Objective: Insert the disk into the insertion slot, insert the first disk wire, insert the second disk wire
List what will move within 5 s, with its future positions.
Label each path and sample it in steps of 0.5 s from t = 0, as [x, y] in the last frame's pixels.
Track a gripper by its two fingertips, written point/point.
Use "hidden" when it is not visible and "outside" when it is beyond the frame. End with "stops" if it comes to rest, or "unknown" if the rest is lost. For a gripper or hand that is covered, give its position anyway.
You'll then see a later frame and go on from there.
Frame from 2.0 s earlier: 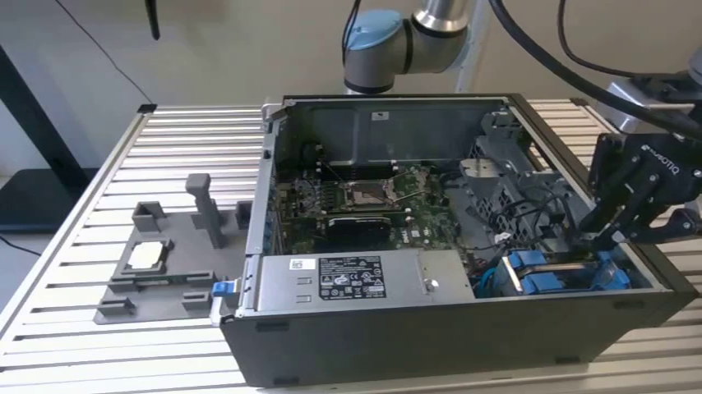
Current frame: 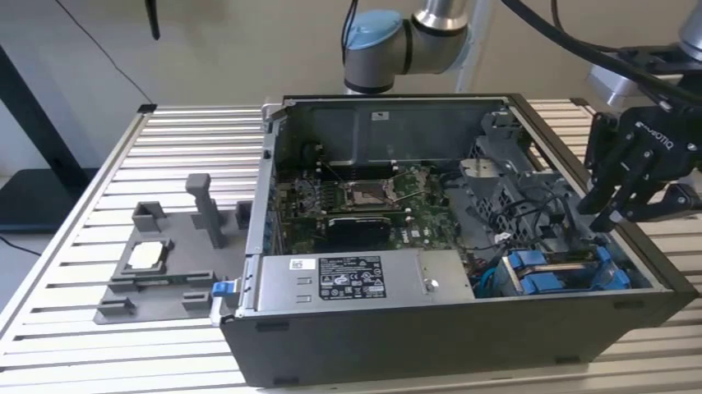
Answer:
gripper: [584, 210]/[596, 226] [579, 208]/[591, 224] [572, 206]/[583, 222] [565, 204]/[576, 220] [556, 204]/[566, 220] [548, 203]/[558, 218] [544, 203]/[554, 218] stops

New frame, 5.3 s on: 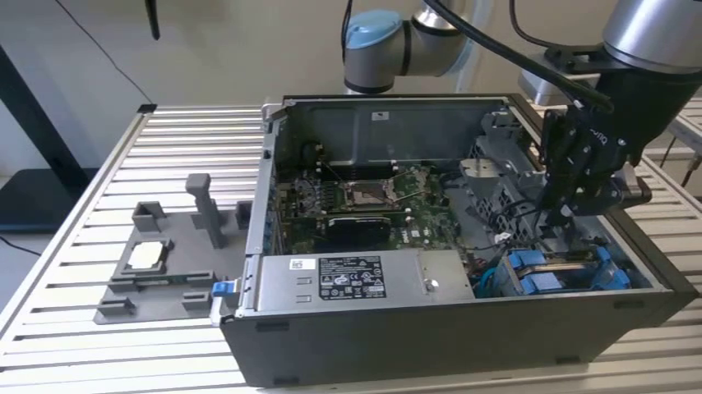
gripper: [543, 205]/[553, 221] [543, 206]/[552, 220] [545, 209]/[550, 218] [546, 211]/[549, 215] [546, 211]/[548, 215] [546, 211]/[548, 215] [546, 213]/[549, 217] [548, 219]/[551, 223] [550, 225]/[553, 229] [551, 229]/[554, 233] [552, 233]/[554, 237]

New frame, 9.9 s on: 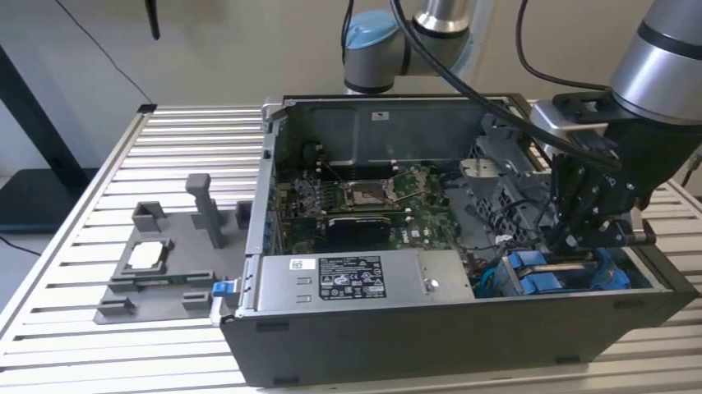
gripper: [555, 243]/[557, 247] [554, 245]/[556, 249] [553, 246]/[556, 250] [553, 246]/[556, 250] [551, 244]/[557, 253] [553, 241]/[559, 251] [554, 239]/[560, 249] [558, 234]/[564, 244] [563, 227]/[569, 237] [567, 221]/[573, 231] [571, 215]/[578, 225]

